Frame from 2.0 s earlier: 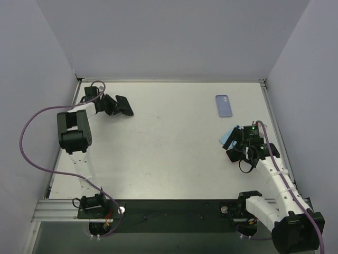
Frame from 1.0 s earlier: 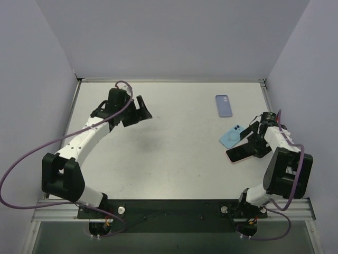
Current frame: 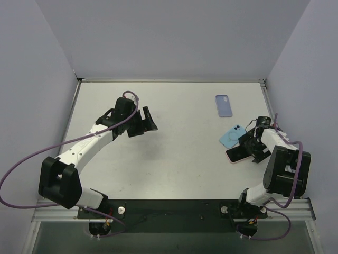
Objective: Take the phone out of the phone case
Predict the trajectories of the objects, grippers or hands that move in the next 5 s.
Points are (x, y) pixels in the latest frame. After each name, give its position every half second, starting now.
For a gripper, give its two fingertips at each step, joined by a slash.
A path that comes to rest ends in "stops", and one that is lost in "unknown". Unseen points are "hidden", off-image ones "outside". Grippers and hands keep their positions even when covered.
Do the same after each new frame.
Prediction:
pale blue phone: (240, 153) (239, 148) (239, 150) (215, 141) (189, 141) (181, 138) (173, 134) (168, 131) (167, 129) (166, 124) (166, 121)
pink phone case: (240, 153) (239, 148) (239, 150) (215, 141) (189, 141) (181, 138) (173, 134) (168, 131) (167, 130) (166, 124) (166, 121)
robot's left gripper: (143, 133)/(157, 128) (143, 132)/(156, 128) (143, 132)/(156, 128) (156, 128)/(166, 122) (172, 131)/(173, 124) (176, 132)/(176, 128) (173, 129)/(173, 128) (164, 124)/(164, 123) (163, 123)/(163, 122) (163, 116)/(163, 116) (161, 114)/(161, 114)
robot's right gripper: (242, 146)/(253, 161) (236, 144)/(248, 158) (238, 152)/(239, 153) (211, 140)/(213, 141) (180, 142)/(181, 142) (171, 138)/(172, 138) (168, 137)/(175, 142) (177, 140)/(183, 146) (176, 134)/(176, 135) (178, 129)/(178, 131) (177, 129)/(178, 132)

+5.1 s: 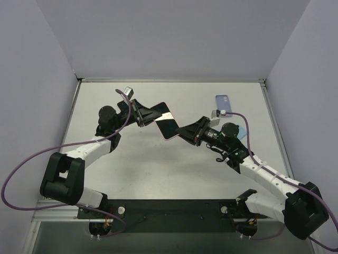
pale blue phone: (165, 121) (164, 115) (163, 101) (164, 99) (165, 100) (166, 100) (166, 95) (168, 94) (174, 113) (174, 118) (173, 121)
pink phone case: (165, 121) (164, 116) (163, 101) (164, 99) (165, 100) (166, 100) (166, 95) (168, 94) (174, 113) (174, 118) (173, 121)
robot's left gripper: (161, 114)/(161, 113) (160, 109)/(159, 108) (158, 99)/(157, 98) (154, 81)/(153, 80) (152, 76)/(151, 75) (161, 98)/(161, 96) (160, 88)/(159, 87) (161, 91)/(160, 89) (169, 108)/(169, 107) (171, 111)/(171, 110) (179, 112)/(179, 111)
robot's right gripper: (176, 130)/(176, 131) (176, 123)/(176, 124) (176, 106)/(175, 108) (176, 84)/(174, 87) (177, 80)/(174, 82) (184, 104)/(182, 107) (184, 92)/(181, 94) (185, 96)/(183, 98) (183, 117)/(183, 118) (183, 121)/(183, 122) (179, 125)/(179, 126)

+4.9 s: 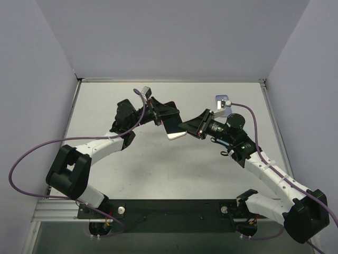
pale blue phone: (173, 121) (174, 121) (172, 118) (170, 113) (163, 95) (157, 82) (154, 81) (153, 83) (151, 82) (154, 85) (157, 90)
pink phone case: (173, 121) (174, 121) (172, 118) (170, 113) (163, 95) (157, 82) (154, 81) (153, 83) (151, 82) (154, 85) (158, 90)
robot's left gripper: (180, 113)/(179, 111) (179, 112)/(179, 110) (178, 110)/(177, 109) (175, 104)/(175, 103) (168, 81)/(167, 80) (161, 69)/(159, 68) (158, 68)/(156, 67) (160, 72)/(158, 71) (152, 67)/(151, 66) (164, 78)/(163, 77) (164, 79)/(163, 78)
robot's right gripper: (179, 125)/(179, 126) (182, 125)/(183, 129) (184, 126)/(184, 129) (182, 119)/(182, 121) (178, 98)/(176, 100) (173, 88)/(171, 89) (168, 88)/(168, 89) (161, 91)/(162, 93) (153, 86)/(154, 88) (158, 100)/(159, 102) (156, 101)/(156, 101)

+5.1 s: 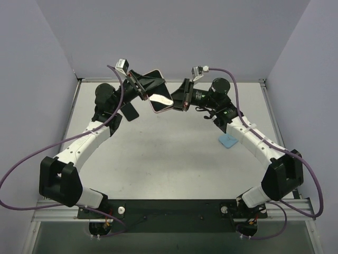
pale blue phone: (158, 91) (178, 110) (192, 130) hidden hidden hidden hidden (183, 148) (176, 145) stops
pink phone case: (158, 91) (179, 111) (194, 130) (197, 149) (195, 153) (192, 153) (190, 151) (186, 148) (181, 145) (183, 147) (183, 148)
robot's left gripper: (166, 82)/(166, 81) (177, 116)/(180, 108) (173, 121)/(175, 115) (166, 138)/(172, 132) (160, 149)/(168, 143) (162, 154)/(170, 149) (167, 157)/(176, 152) (170, 159)/(179, 154) (167, 156)/(178, 153) (160, 152)/(170, 154) (167, 156)/(178, 163)
robot's right gripper: (159, 103)/(159, 104) (180, 121)/(181, 121) (198, 136)/(200, 137) (197, 160)/(199, 160) (194, 162)/(196, 162) (194, 163)/(196, 163) (194, 162)/(196, 162) (183, 157)/(184, 157) (176, 154)/(177, 154) (180, 157)/(181, 158) (180, 159)/(181, 159)

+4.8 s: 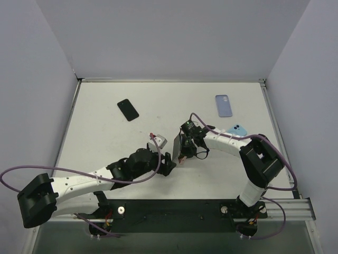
pale blue phone: (176, 148) (176, 148) (176, 148) hidden hidden (146, 134) (128, 139) (125, 136) (124, 135) (125, 139) (125, 140)
pink phone case: (183, 148) (183, 148) (183, 147) (184, 147) (189, 145) (200, 135) (208, 125) (205, 123) stops
robot's left gripper: (165, 156)/(176, 163) (167, 154)/(178, 162) (169, 150)/(179, 157) (172, 151)/(176, 153) (170, 144)/(171, 145) (138, 132)/(139, 132) (125, 143)/(125, 142) (120, 141)/(120, 140) (119, 137)/(119, 136) (116, 149)/(123, 138) (112, 145)/(121, 135)
robot's right gripper: (180, 159)/(181, 159) (180, 160)/(181, 160) (180, 160)/(181, 161) (180, 160)/(181, 161) (184, 160)/(185, 161) (200, 142)/(201, 142) (199, 128)/(200, 128) (201, 123)/(211, 130) (233, 127)/(248, 140) (229, 136)/(242, 149) (223, 134)/(236, 146)

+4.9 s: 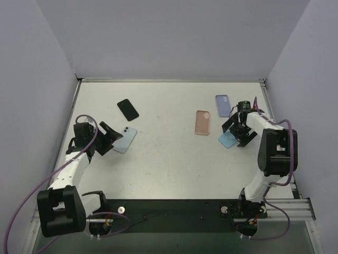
phone in sky-blue case with ring: (232, 136) (231, 135) (224, 146) (204, 149) (202, 152) (200, 154) (194, 152) (188, 150) hidden hidden (200, 151)
robot's left gripper: (113, 146)/(122, 135) (113, 145)/(122, 135) (130, 136)/(141, 129) (163, 150)/(175, 142) (187, 147)/(198, 140) (198, 149)/(199, 148) (189, 150)/(191, 149) (186, 144)/(188, 144) (183, 146)/(185, 146) (182, 146)/(185, 146) (174, 145)/(189, 138)
robot's right gripper: (225, 133)/(238, 146) (223, 136)/(233, 144) (219, 142)/(229, 151) (199, 152)/(208, 157) (195, 159)/(205, 162) (196, 159)/(205, 162) (197, 153)/(214, 152) (184, 161)/(201, 156) (180, 159)/(190, 156) (186, 157)/(188, 156) (192, 157)/(194, 157)

